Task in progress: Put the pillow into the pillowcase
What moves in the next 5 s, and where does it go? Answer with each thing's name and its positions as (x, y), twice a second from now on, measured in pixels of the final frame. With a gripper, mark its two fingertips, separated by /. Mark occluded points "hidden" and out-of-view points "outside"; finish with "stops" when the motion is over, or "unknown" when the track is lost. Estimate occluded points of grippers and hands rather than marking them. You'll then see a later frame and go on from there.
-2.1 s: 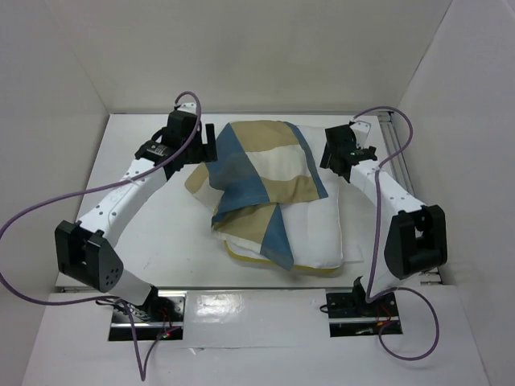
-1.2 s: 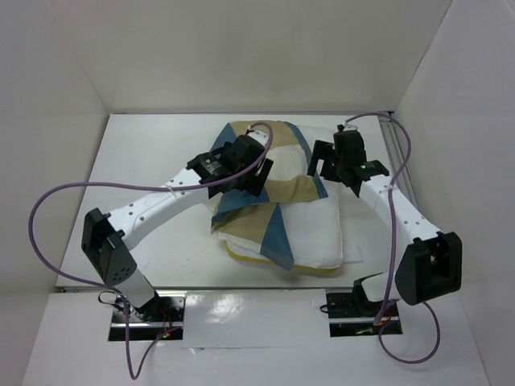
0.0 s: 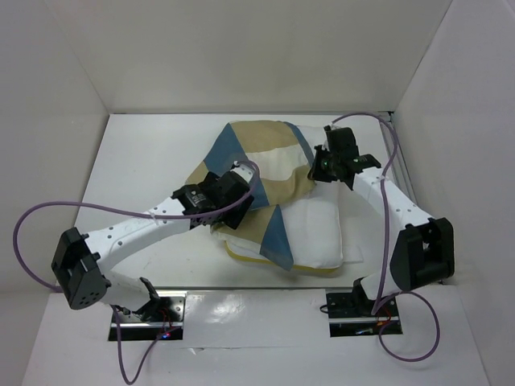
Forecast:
blue, tan and cream checked pillowcase: (255, 182) (253, 168) (250, 147) (238, 157) (197, 152) (207, 187) (216, 216) (216, 215) (224, 214) (256, 211) (257, 210)
white pillow with yellow edge: (290, 198) (290, 198) (290, 198) (290, 198) (290, 198) (290, 198) (290, 198) (290, 198) (299, 194) (329, 173) (329, 173)
robot's left gripper: (209, 201)/(233, 215) (220, 159)/(220, 159) (185, 103)/(185, 103) (176, 104)/(176, 104) (151, 90)/(151, 90) (238, 145)/(257, 156) (196, 141)/(219, 141) (223, 170)/(242, 169) (236, 172)/(236, 172) (200, 166)/(219, 162) (188, 215)/(206, 207)
robot's right gripper: (309, 176)/(309, 176) (321, 115)/(321, 115) (330, 86)/(330, 86) (323, 85)/(323, 85) (274, 63)/(274, 63) (293, 97)/(308, 105) (305, 164)/(329, 171) (313, 207)/(335, 215) (328, 206)/(328, 206) (333, 150)/(359, 158) (295, 171)/(317, 175)

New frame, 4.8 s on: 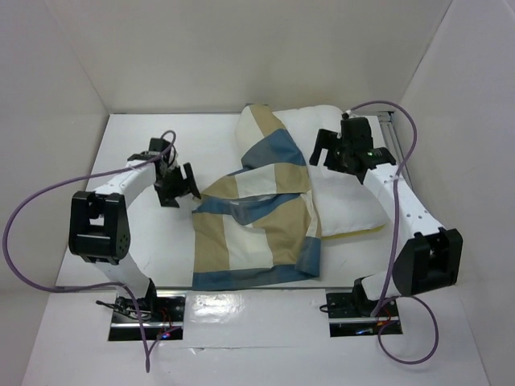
blue, tan and cream checked pillowcase: (256, 211) (257, 210) (216, 176) (196, 168) (191, 169) stops
white pillow with yellow edge: (329, 173) (329, 173) (310, 168) (305, 166) (305, 166) (325, 165) (333, 164) stops
robot's left gripper: (180, 205)/(200, 196) (202, 206)/(202, 206) (150, 151)/(150, 151) (151, 184)/(170, 170) (162, 191)/(180, 179) (161, 195)/(180, 184) (162, 219)/(179, 205) (161, 226)/(178, 212) (140, 209)/(155, 192) (135, 213)/(150, 198) (142, 198)/(142, 198)
robot's right gripper: (311, 160)/(337, 166) (289, 178)/(293, 178) (242, 132)/(242, 132) (258, 157)/(280, 158) (259, 207)/(282, 201) (326, 202)/(328, 202) (245, 200)/(269, 198) (227, 197)/(246, 199) (237, 195)/(237, 195) (239, 195)/(239, 195) (243, 195)/(243, 195)

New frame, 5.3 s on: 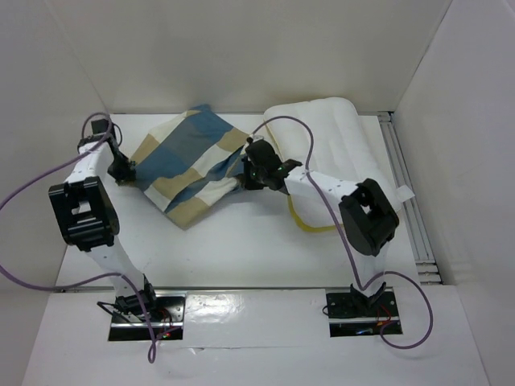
blue, tan and cream checked pillowcase: (188, 164) (195, 162) (204, 197) stops
white pillow with yellow edge: (333, 164) (333, 164) (333, 164) (333, 164) (333, 164) (333, 164) (333, 164) (333, 164) (327, 173) (315, 194) (303, 214)
robot's left gripper: (132, 180)/(132, 180) (109, 151)/(109, 151) (132, 177)/(143, 168) (178, 184)/(190, 180) (176, 198)/(187, 193) (165, 203)/(176, 197) (160, 202)/(170, 195) (173, 186)/(187, 180) (179, 186)/(196, 181) (174, 188)/(191, 182) (161, 181)/(178, 174)
robot's right gripper: (243, 184)/(243, 184) (275, 165)/(275, 165) (277, 203)/(294, 200) (251, 212)/(267, 208) (261, 201)/(267, 199) (268, 192)/(268, 192) (268, 156)/(268, 156) (285, 151)/(310, 152) (284, 149)/(306, 148) (303, 143)/(303, 143) (281, 191)/(281, 191)

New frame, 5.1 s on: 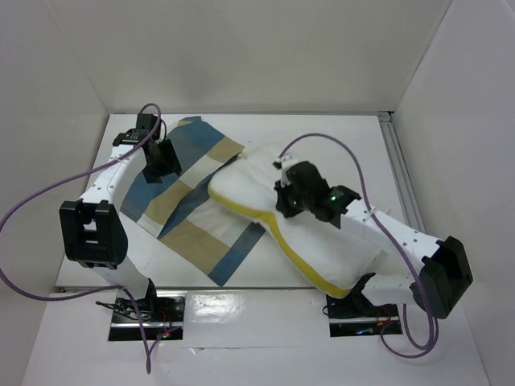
white pillow with yellow edge: (300, 218) (299, 222) (296, 222) (298, 216) (302, 209) (303, 207) (309, 209) (317, 214) (321, 220) (310, 223) (295, 223)
robot's left gripper: (162, 181)/(179, 174) (172, 189)/(190, 183) (215, 197)/(231, 195) (229, 190)/(229, 190) (226, 186)/(236, 186) (172, 195)/(191, 192) (170, 207)/(185, 205) (180, 202)/(180, 202) (192, 179)/(192, 179) (193, 180)/(193, 180) (192, 175)/(192, 175)
robot's right gripper: (278, 206)/(278, 206) (278, 206)/(305, 201) (315, 218)/(337, 227) (331, 186)/(331, 186) (338, 183)/(347, 186) (277, 165)/(302, 167) (249, 184)/(249, 184) (259, 193)/(259, 193) (267, 197)/(267, 197) (251, 217)/(251, 217) (232, 213)/(232, 213)

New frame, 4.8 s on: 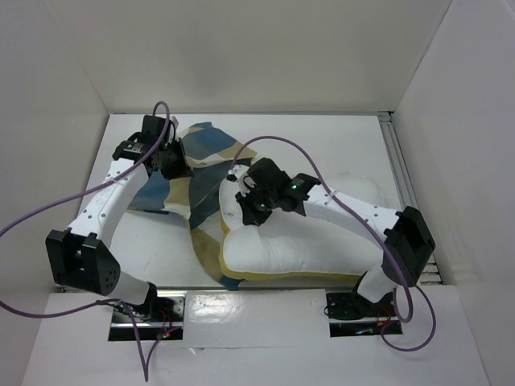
blue, tan and cream checked pillowcase: (204, 197) (205, 198) (205, 195) (206, 190) (209, 188) (208, 189) (208, 189) (208, 189) (208, 188) (213, 187) (218, 185)
white pillow with yellow edge: (305, 227) (281, 217) (278, 212) (276, 209) (277, 203) (277, 200) (277, 199) (277, 199) (274, 200) (277, 204) (282, 208)
robot's left gripper: (192, 174)/(192, 174) (191, 178)/(191, 178) (188, 185)/(188, 185) (188, 185)/(188, 185) (199, 194)/(199, 194) (195, 197)/(210, 197) (201, 158)/(218, 157) (214, 155)/(230, 156) (236, 156)/(236, 156) (272, 159)/(272, 159) (241, 142)/(267, 149)
robot's right gripper: (244, 222)/(244, 222) (225, 193)/(225, 193) (225, 177)/(225, 177) (222, 175)/(222, 175) (219, 173)/(219, 173) (217, 175)/(233, 176) (290, 158)/(315, 164) (329, 189)/(353, 201) (328, 196)/(328, 196) (315, 186)/(315, 186) (317, 175)/(344, 180)

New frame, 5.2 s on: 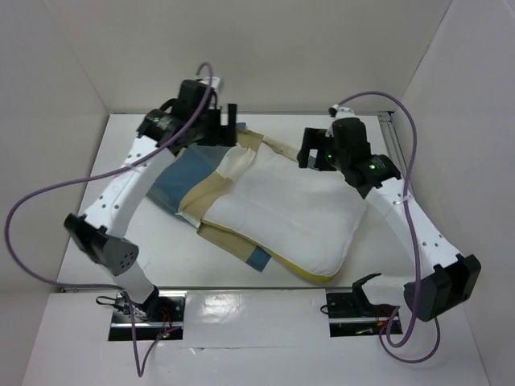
blue, tan and cream checked pillowcase: (219, 185) (220, 185) (220, 186) (220, 185) (220, 184) (214, 182) (215, 192) (217, 202) (216, 206) stops
white pillow with yellow edge: (284, 209) (284, 210) (284, 211) (284, 213) (286, 209) (279, 200) (276, 205) (277, 208) (273, 212) (272, 212) (266, 213)
robot's left gripper: (208, 137)/(236, 139) (168, 203)/(191, 193) (174, 231)/(194, 217) (205, 247)/(222, 237) (225, 232)/(225, 232) (234, 225)/(234, 225) (244, 231)/(244, 231) (222, 236)/(241, 236) (212, 164)/(237, 164) (200, 177)/(215, 180) (235, 178)/(235, 178)
robot's right gripper: (298, 157)/(326, 158) (221, 221)/(241, 202) (231, 203)/(231, 203) (232, 192)/(232, 192) (232, 187)/(232, 187) (222, 182)/(222, 182) (233, 150)/(233, 150) (216, 206)/(227, 202) (287, 185)/(310, 188) (331, 206)/(351, 221) (307, 200)/(307, 200)

